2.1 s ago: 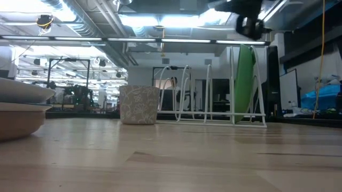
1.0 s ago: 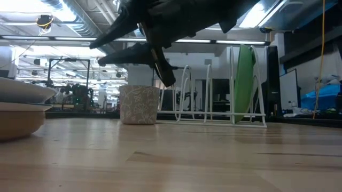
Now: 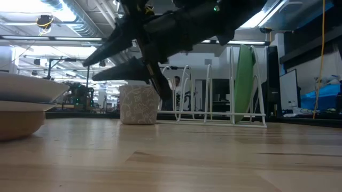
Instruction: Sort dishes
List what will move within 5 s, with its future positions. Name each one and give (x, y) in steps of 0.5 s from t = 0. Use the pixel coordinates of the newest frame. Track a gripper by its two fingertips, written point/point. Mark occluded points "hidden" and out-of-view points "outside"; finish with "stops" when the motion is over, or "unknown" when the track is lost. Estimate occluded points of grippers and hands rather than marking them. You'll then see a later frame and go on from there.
white plate: (18, 89) (22, 87) (17, 88) (17, 88) (18, 88) (22, 86) (27, 84) (23, 77) (19, 70) (13, 51) (15, 40)
robot's right gripper: (84, 63)/(92, 75) (79, 69)/(87, 81) (78, 68)/(86, 80) (80, 72)/(88, 84) (80, 73)/(88, 85) (74, 58)/(86, 78) (49, 69)/(63, 93) (44, 79)/(54, 94) (45, 83)/(46, 85) (34, 60)/(35, 62) (40, 46)/(41, 47)

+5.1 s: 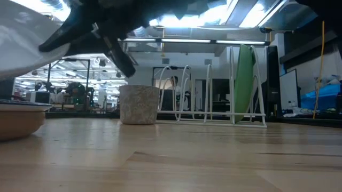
white plate: (16, 38) (38, 35) (68, 5) (96, 2) (106, 1) (112, 1) (115, 1) (115, 1) (112, 1) (107, 3) (90, 3)
robot's right gripper: (46, 42)/(47, 43) (89, 32)/(90, 32) (121, 15)/(122, 16) (147, 7)/(147, 8) outside outside outside outside outside (138, 9)/(140, 12) (123, 8)/(127, 14)

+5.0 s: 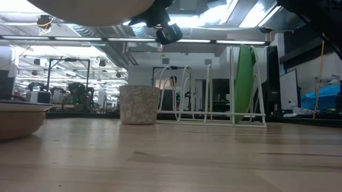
white plate: (90, 3) (58, 5) (49, 7) (43, 8) (38, 9) (38, 8) (38, 5) (38, 4) (40, 4) (41, 6) (41, 8)
robot's right gripper: (123, 8)/(127, 14) (91, 17)/(95, 24) (83, 26)/(88, 32) (80, 22)/(85, 29) (74, 2)/(79, 11) outside/(79, 7) outside outside outside outside outside/(88, 5)

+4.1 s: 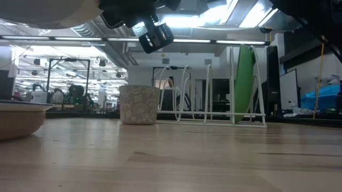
white plate: (40, 4) (41, 7) (41, 9) (41, 12) (37, 20) (33, 30) (28, 37) (26, 35) (26, 32) (26, 27) (27, 22)
robot's right gripper: outside outside (83, 4)/(88, 11) (74, 17)/(79, 24) (67, 41)/(72, 47) (64, 45)/(75, 58) (58, 43)/(69, 57) (67, 39)/(70, 43) (67, 36)/(69, 39) (70, 19)/(72, 22) (70, 3)/(71, 5)

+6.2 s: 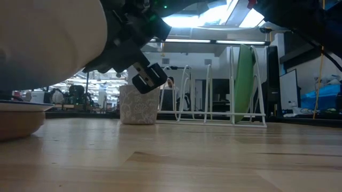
white plate: (27, 35) (29, 38) (29, 42) (30, 43) (30, 43) (29, 43) (28, 44) (28, 45) (24, 47) stops
robot's right gripper: (68, 32)/(70, 34) (81, 17)/(83, 19) (70, 42)/(79, 52) (68, 47)/(80, 61) (72, 57)/(84, 69) (70, 55)/(82, 68) (66, 55)/(77, 68) (66, 67)/(77, 78) (58, 71)/(68, 81) (62, 78)/(72, 87) (61, 87)/(74, 98)

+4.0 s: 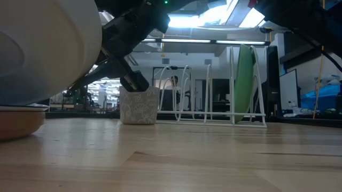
white plate: (24, 47) (25, 47) (26, 48) (25, 47) (23, 46) (23, 44) (29, 42) (37, 33) (56, 16) (123, 7) (200, 7)
robot's right gripper: (58, 71)/(68, 81) (62, 78)/(72, 87) (61, 87)/(74, 98) (62, 79)/(87, 101) (52, 44)/(69, 71) (64, 25)/(77, 48) outside outside outside outside outside

